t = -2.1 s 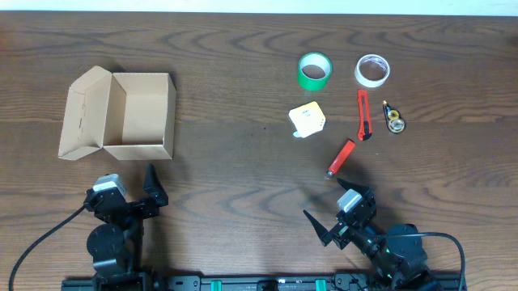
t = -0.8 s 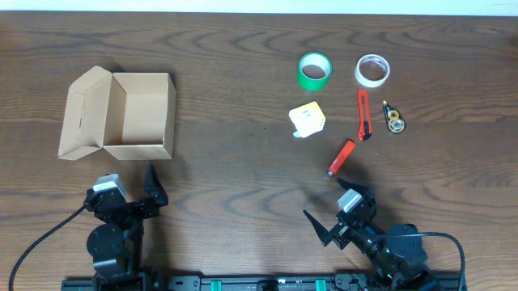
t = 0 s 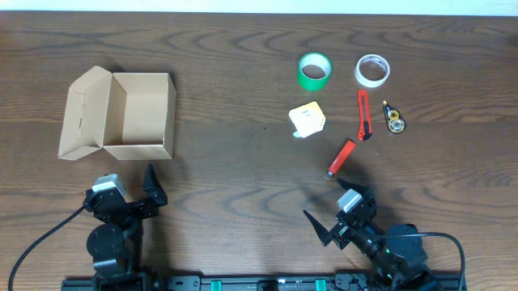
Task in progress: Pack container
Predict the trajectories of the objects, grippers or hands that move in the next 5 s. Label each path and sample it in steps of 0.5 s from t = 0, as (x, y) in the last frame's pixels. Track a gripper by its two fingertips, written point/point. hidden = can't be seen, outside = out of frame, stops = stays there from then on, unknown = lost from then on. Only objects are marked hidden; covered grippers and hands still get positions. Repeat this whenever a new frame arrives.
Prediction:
open cardboard box: (118, 114) (118, 114) (118, 114) (119, 114) (123, 113) (126, 113) (169, 114) (250, 118) (247, 122) stops
robot's left gripper: (109, 175)/(149, 166) (117, 171)/(159, 167) (102, 117)/(149, 115) (139, 105)/(178, 108) (163, 116)/(183, 119) (170, 111)/(170, 111) (216, 118)/(216, 119) (256, 149)/(256, 150) (252, 138)/(253, 158) (246, 120)/(262, 157) (182, 120)/(224, 128)

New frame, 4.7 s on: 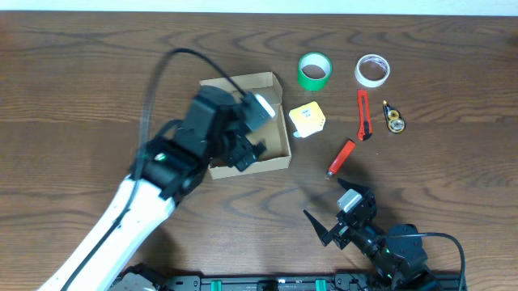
open cardboard box: (246, 124) (246, 124) (247, 124) (247, 122) (244, 120) (237, 117) stops
robot's left gripper: (232, 106)/(261, 139) (183, 127)/(225, 130) (200, 144)/(214, 144) (208, 135)/(209, 135) (202, 132)/(203, 132) (181, 131)/(218, 129) (169, 115)/(213, 119) (145, 162)/(193, 178) (143, 172)/(190, 189) stops
robot's right gripper: (306, 212)/(337, 181) (306, 212)/(337, 181) (306, 212)/(337, 181) (306, 212)/(337, 181) (306, 212)/(337, 181) (306, 212)/(337, 182) (306, 212)/(337, 182) (306, 212)/(337, 181) (306, 212)/(337, 182) (295, 226)/(318, 192) (290, 208)/(314, 179)

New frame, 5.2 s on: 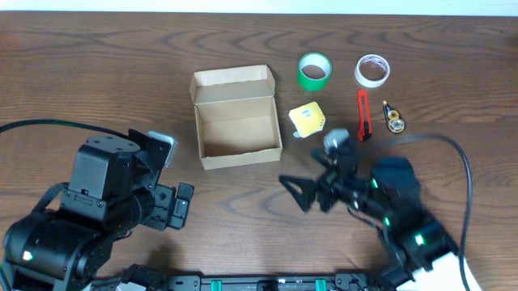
green tape roll: (314, 71) (314, 71) (314, 71) (314, 71) (314, 72) (313, 66) (282, 66) (242, 97) (226, 117) (221, 120) (219, 123)
robot's right gripper: (281, 176)/(309, 152) (278, 91)/(312, 77) (307, 44)/(344, 36) (319, 52)/(345, 46) (322, 71)/(338, 68) (332, 63)/(332, 63) (304, 37)/(304, 37) (254, 88)/(254, 88) (242, 107)/(242, 107) (239, 111)/(239, 111) (238, 116)/(238, 116)

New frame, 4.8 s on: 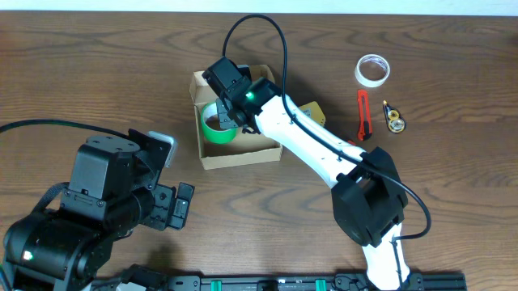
green tape roll: (219, 122) (219, 124) (221, 126) (224, 128) (227, 131) stops
white tape roll: (372, 70) (372, 70) (372, 70) hidden hidden (372, 70) (372, 70) (372, 70) (372, 72) (371, 73) (349, 52)
robot's right gripper: (237, 114)/(237, 114) (239, 118)/(239, 118) (231, 117)/(243, 116) (226, 119)/(239, 117) (303, 54)/(324, 52) (361, 53)/(382, 53) (348, 60)/(373, 58) (348, 69)/(371, 68) (348, 72)/(366, 71) (356, 72)/(358, 72) (358, 39)/(358, 39)

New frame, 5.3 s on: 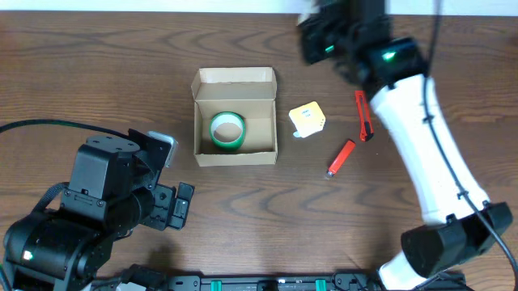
white tape roll: (316, 19) hidden (227, 131) (226, 128) (222, 132) (217, 136) stops
robot's right gripper: (297, 30)/(297, 30) (226, 110)/(226, 110) (212, 135)/(212, 135) (209, 130)/(209, 130) (202, 130)/(213, 125) (201, 129)/(213, 124) (216, 132)/(233, 122) (221, 128)/(237, 118) (234, 118)/(250, 109) (231, 120)/(249, 110) (218, 137)/(237, 121)

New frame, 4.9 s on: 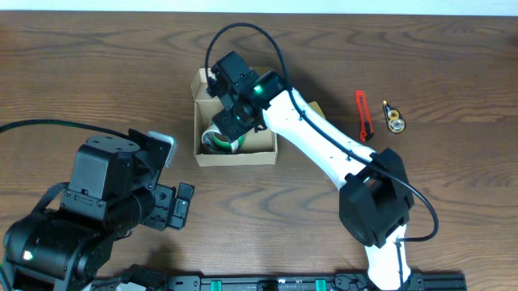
white tape roll: (220, 138) (220, 138) (219, 137) (223, 133) (231, 127) stops
robot's right gripper: (222, 133)/(241, 119) (219, 139)/(237, 123) (228, 131)/(244, 116) (236, 123)/(254, 111) (242, 116)/(263, 105) (235, 116)/(258, 105) (282, 68)/(316, 59) (375, 68)/(408, 71) (365, 97)/(395, 97) (351, 103)/(377, 100) (348, 108)/(373, 105)

